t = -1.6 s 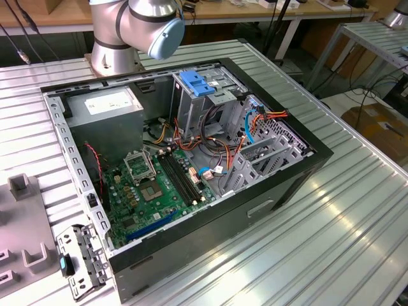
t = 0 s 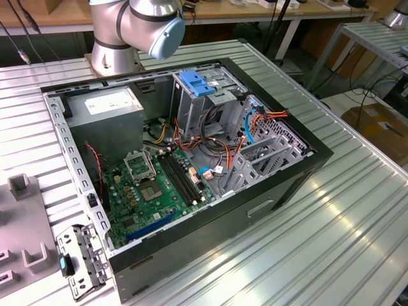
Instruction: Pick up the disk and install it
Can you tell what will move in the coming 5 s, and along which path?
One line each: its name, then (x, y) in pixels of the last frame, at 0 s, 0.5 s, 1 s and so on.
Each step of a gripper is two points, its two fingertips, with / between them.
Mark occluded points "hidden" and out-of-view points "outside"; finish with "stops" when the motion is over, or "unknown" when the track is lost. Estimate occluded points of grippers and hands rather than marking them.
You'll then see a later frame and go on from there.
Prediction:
hard disk in blue caddy: hidden hidden hidden hidden (1, 107) (4, 100) (8, 88) (11, 75) (14, 68) (18, 63) (22, 58)

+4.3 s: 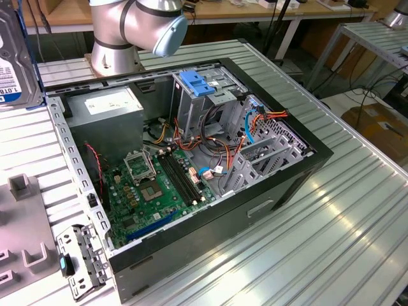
hard disk in blue caddy: (16, 65) (20, 60) (25, 57) (30, 55) (34, 54) (38, 56) (44, 58) (60, 55) (78, 52) (97, 49) (109, 51)
gripper: outside outside outside outside outside outside outside (24, 33)/(29, 45) (48, 31)/(54, 43) (71, 30)/(77, 41) (81, 32)/(88, 43)

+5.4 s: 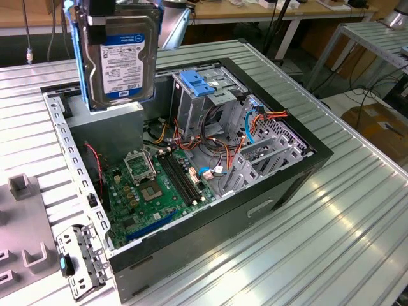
hard disk in blue caddy: (117, 53) (127, 52) (133, 51) (134, 52) (135, 52) (137, 53) (138, 54) (139, 56) (141, 60) (144, 62) (147, 63)
gripper: (93, 34)/(100, 45) (107, 33)/(115, 43) (109, 32)/(116, 43) (110, 32)/(118, 43) (111, 32)/(119, 43) (112, 33)/(119, 44) (113, 35)/(121, 46) (114, 36)/(122, 47) (116, 40)/(125, 51) (119, 43)/(127, 54) (123, 43)/(132, 55)

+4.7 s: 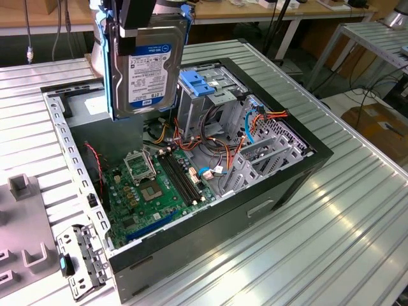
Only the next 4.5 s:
hard disk in blue caddy: (145, 63) (149, 63) (152, 63) (154, 64) (156, 66) (157, 68) (157, 68) (157, 68) (162, 74) (169, 83)
gripper: (120, 43)/(128, 55) (125, 43)/(134, 54) (128, 43)/(137, 54) (130, 44)/(138, 56) (131, 47)/(140, 58) (132, 48)/(141, 59) (132, 48)/(141, 59) (132, 48)/(141, 60) (136, 52)/(145, 64) (143, 62)/(153, 75)

